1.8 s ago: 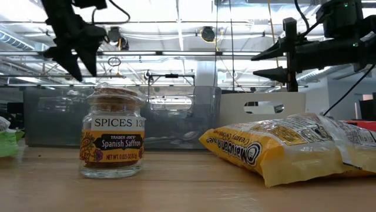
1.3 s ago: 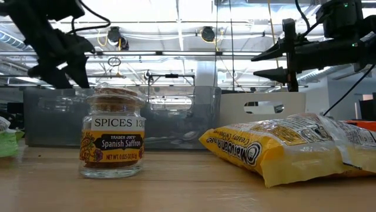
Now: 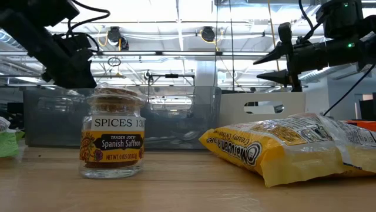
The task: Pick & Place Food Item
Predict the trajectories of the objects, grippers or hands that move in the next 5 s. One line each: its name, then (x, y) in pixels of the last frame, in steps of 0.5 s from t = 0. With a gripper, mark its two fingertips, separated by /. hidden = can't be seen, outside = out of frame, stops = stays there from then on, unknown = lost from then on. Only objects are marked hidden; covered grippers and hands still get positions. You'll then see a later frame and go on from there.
spice bottle with purple label: hidden hidden hidden hidden hidden hidden hidden (138, 19) (183, 18) (206, 6) (208, 6)
robot's left gripper: (93, 94)/(103, 91) (101, 93)/(111, 90) (106, 100)/(115, 95) (111, 107)/(120, 102) (113, 109)/(121, 105) (116, 103)/(124, 100) (132, 64)/(137, 58) (142, 20)/(144, 5) (183, 17)/outside (203, 2)/outside (207, 4)/outside
robot's right gripper: (254, 64)/(257, 76) (254, 64)/(257, 76) (254, 64)/(257, 76) (253, 67)/(256, 78) (253, 67)/(256, 78) (254, 68)/(257, 79) (253, 67)/(257, 78) (252, 31)/(251, 43) outside outside/(212, 24) outside/(205, 22)

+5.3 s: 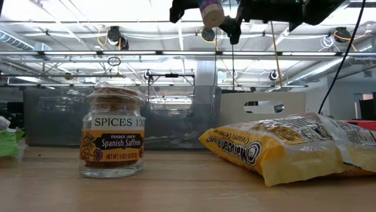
spice bottle with purple label: (210, 6) (210, 6) (210, 7) (210, 7) (210, 8) (210, 6) (213, 3) (217, 1) (218, 0) hidden hidden
robot's left gripper: (207, 3)/outside (207, 2)/outside (207, 2)/outside (207, 6)/outside (207, 9)/outside (195, 4)/outside (189, 1)/outside (206, 2)/outside outside (223, 1)/outside outside
robot's right gripper: outside/(204, 18) outside/(204, 16) outside/(204, 11) outside/(204, 12) outside/(204, 12) outside/(205, 9) outside/(213, 0) outside outside outside outside

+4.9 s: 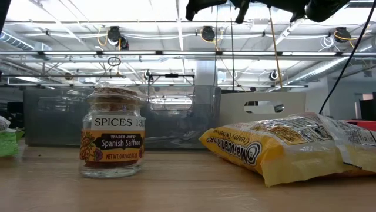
robot's left gripper: outside (224, 0)/outside (224, 1)/outside outside outside (223, 2)/outside (215, 7)/outside (207, 9)/outside (204, 14)/outside (200, 21)/(204, 6) (201, 21)/(204, 7)

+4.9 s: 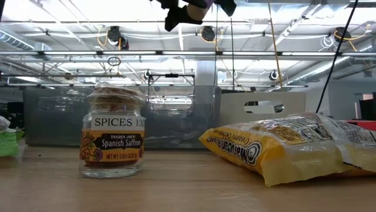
spice bottle with purple label: (202, 2) (202, 2) (203, 3) (204, 5) (214, 19) (223, 32) (231, 69) (230, 94) (229, 108) hidden hidden
robot's left gripper: (201, 21)/(204, 7) (201, 21)/(204, 6) (201, 21)/(204, 6) (201, 21)/(205, 2) (179, 3)/outside outside (136, 8)/outside (138, 12)/outside (153, 31)/(155, 12) stops
robot's right gripper: outside outside outside outside/(208, 0) outside/(214, 13) (223, 13)/(222, 25) (230, 53)/(231, 64) (227, 78)/(231, 84) (223, 88)/(227, 93) (223, 94)/(227, 97) (220, 95)/(224, 98)

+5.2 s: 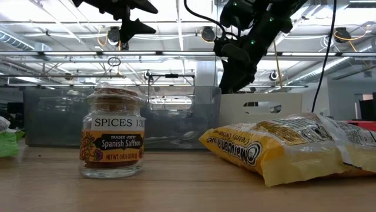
robot's left gripper: (156, 31)/(157, 12) (156, 31)/(157, 11) (156, 31)/(157, 11) (156, 31)/(157, 12) (156, 31)/(157, 12) (147, 24)/(147, 5) outside stops
robot's right gripper: (220, 96)/(224, 99) (219, 100)/(224, 102) (219, 100)/(224, 103) (219, 100)/(225, 104) (220, 89)/(226, 93) (219, 41)/(224, 52) (219, 4)/(223, 20) stops

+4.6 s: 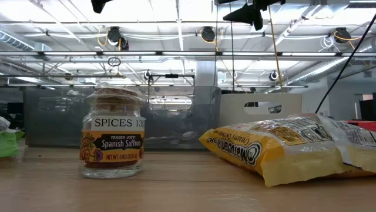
robot's left gripper: outside outside outside outside outside (147, 21)/(150, 5) (139, 54)/(144, 42) (124, 59)/(130, 51) (142, 69)/(145, 59) (162, 59)/(169, 50) (163, 60)/(174, 57)
robot's right gripper: (219, 3)/(223, 19) (219, 3)/(223, 19) outside/(221, 15) outside/(220, 0) outside/(219, 0) (209, 11)/(214, 25) (212, 31)/(218, 42) (207, 32)/(212, 44) (209, 41)/(214, 54) (210, 44)/(216, 56) (234, 41)/(242, 48)

